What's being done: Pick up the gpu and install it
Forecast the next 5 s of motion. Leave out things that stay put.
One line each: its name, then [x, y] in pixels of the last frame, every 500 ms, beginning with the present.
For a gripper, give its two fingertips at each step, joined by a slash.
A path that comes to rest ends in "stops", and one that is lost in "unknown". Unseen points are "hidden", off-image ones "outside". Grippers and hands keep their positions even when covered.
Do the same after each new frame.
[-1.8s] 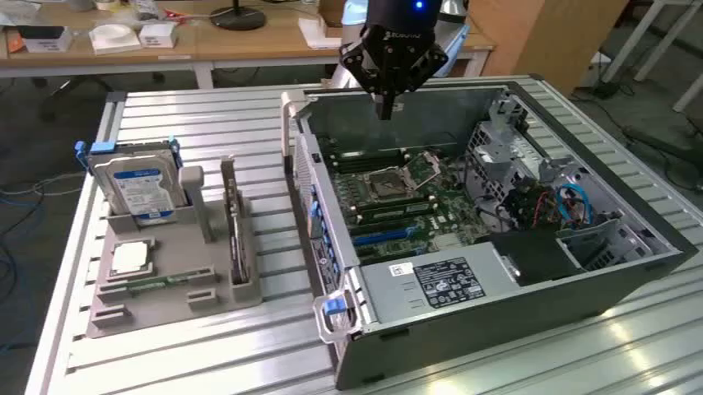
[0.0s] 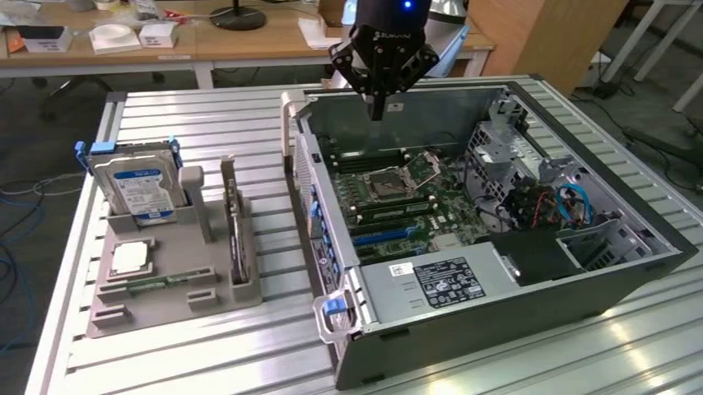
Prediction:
gripper: [374, 120]/[373, 120] [371, 120]/[371, 120] [369, 120]/[369, 120] [367, 120]/[367, 120] [366, 120]/[366, 121] [364, 121]/[364, 121] [362, 121]/[362, 121] [361, 121]/[360, 121] stops

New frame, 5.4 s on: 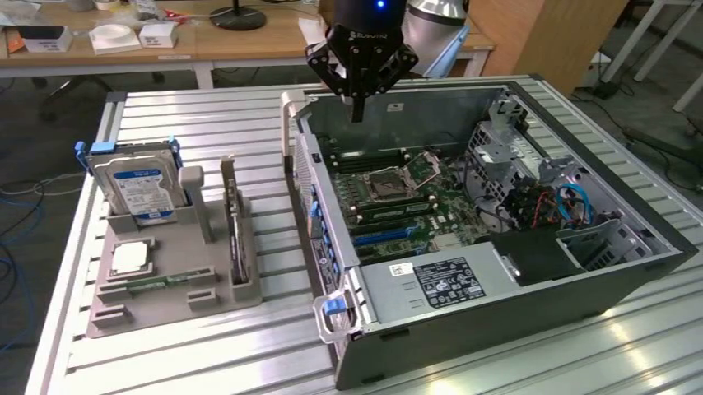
gripper: [354, 122]/[354, 122] [351, 122]/[351, 122] [348, 122]/[348, 122] [345, 122]/[344, 122] [342, 123]/[342, 123] [340, 123]/[340, 123] [337, 123]/[337, 123] [335, 123]/[335, 123] stops

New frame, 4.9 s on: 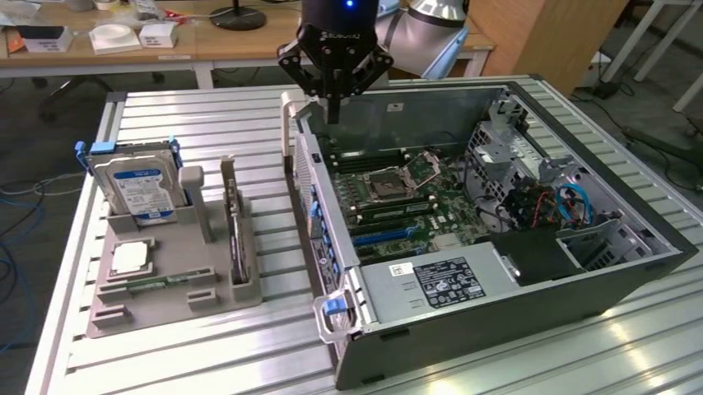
gripper: [330, 124]/[330, 124] [329, 124]/[328, 124] [327, 124]/[327, 124] [325, 124]/[325, 124] [323, 124]/[323, 124] [321, 125]/[321, 125] [320, 125]/[319, 125] [318, 125]/[318, 125] stops

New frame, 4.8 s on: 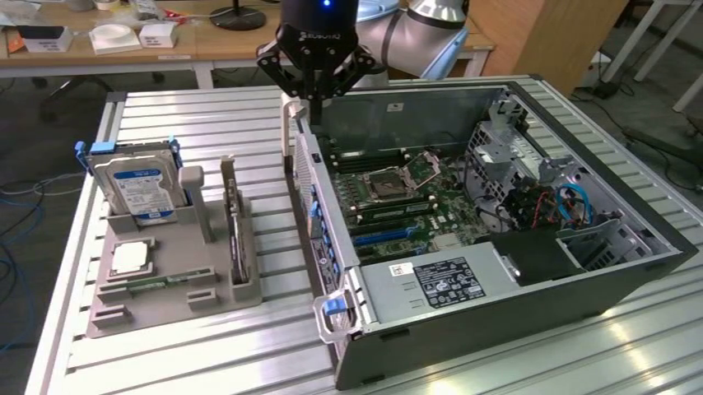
gripper: [313, 125]/[313, 125] [311, 126]/[311, 126] [309, 126]/[309, 126] [307, 126]/[307, 126] [305, 126]/[305, 126] [303, 126]/[303, 126] [301, 126]/[301, 126] [299, 127]/[299, 127] stops

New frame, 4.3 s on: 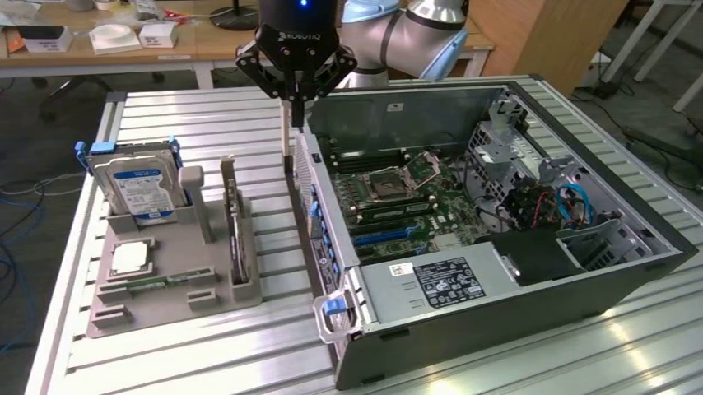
gripper: [296, 127]/[296, 127] [295, 127]/[295, 127] [293, 127]/[293, 127] [291, 127]/[291, 127] [289, 128]/[289, 128] [288, 128]/[287, 128] [285, 128]/[285, 128] [283, 128]/[282, 128] [279, 129]/[279, 129] [273, 129]/[273, 129] [268, 130]/[268, 130]

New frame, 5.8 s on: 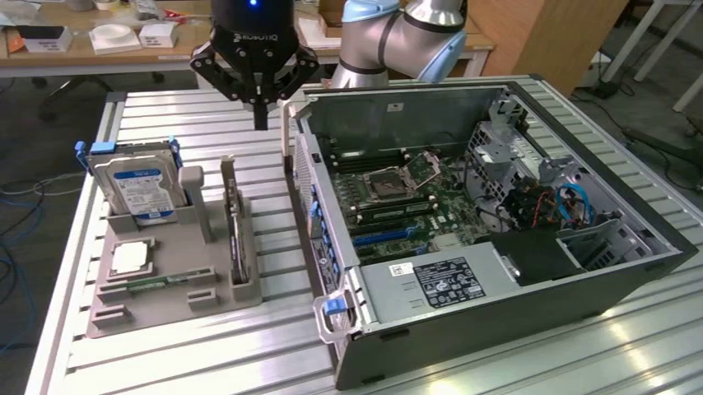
gripper: [261, 130]/[261, 130] [257, 131]/[256, 131] [251, 131]/[251, 132] [247, 132]/[246, 132] [243, 132]/[243, 132] [236, 133]/[236, 133] [231, 134]/[231, 134] [227, 134]/[226, 134] [221, 135]/[221, 135] [217, 135]/[217, 135] [214, 136]/[214, 136]

